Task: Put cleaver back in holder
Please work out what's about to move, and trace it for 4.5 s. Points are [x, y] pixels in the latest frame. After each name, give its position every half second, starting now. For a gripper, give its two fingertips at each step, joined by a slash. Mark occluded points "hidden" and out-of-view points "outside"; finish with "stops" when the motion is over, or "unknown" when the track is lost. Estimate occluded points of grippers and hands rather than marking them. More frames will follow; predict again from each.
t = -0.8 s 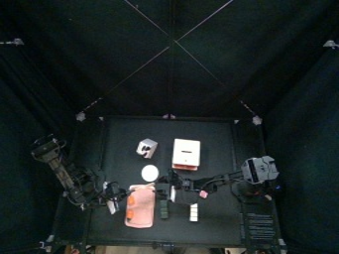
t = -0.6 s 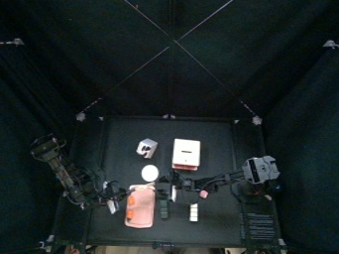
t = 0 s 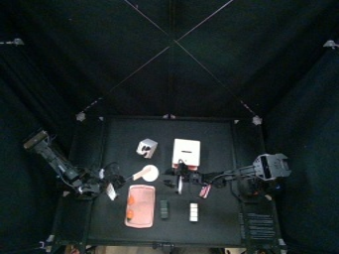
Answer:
cleaver with black handle: [139, 174] [137, 167] [134, 159] [131, 152] [131, 153] [131, 154] [132, 153] [134, 152] [138, 150] [141, 148]
left gripper: [129, 181]/[127, 178] [127, 173]/[126, 171] [126, 166]/[124, 163] [125, 159]/[123, 156] [125, 159]/[123, 156] [127, 159]/[124, 156] [128, 157]/[126, 155] [130, 156]/[128, 154] [133, 154]/[131, 151] [136, 152]/[134, 149]
right gripper: [163, 183]/[164, 174] [165, 178]/[166, 170] [167, 172]/[167, 165] [168, 167]/[169, 161] [160, 150]/[161, 143] [158, 150]/[159, 142] [155, 152]/[156, 142] stops

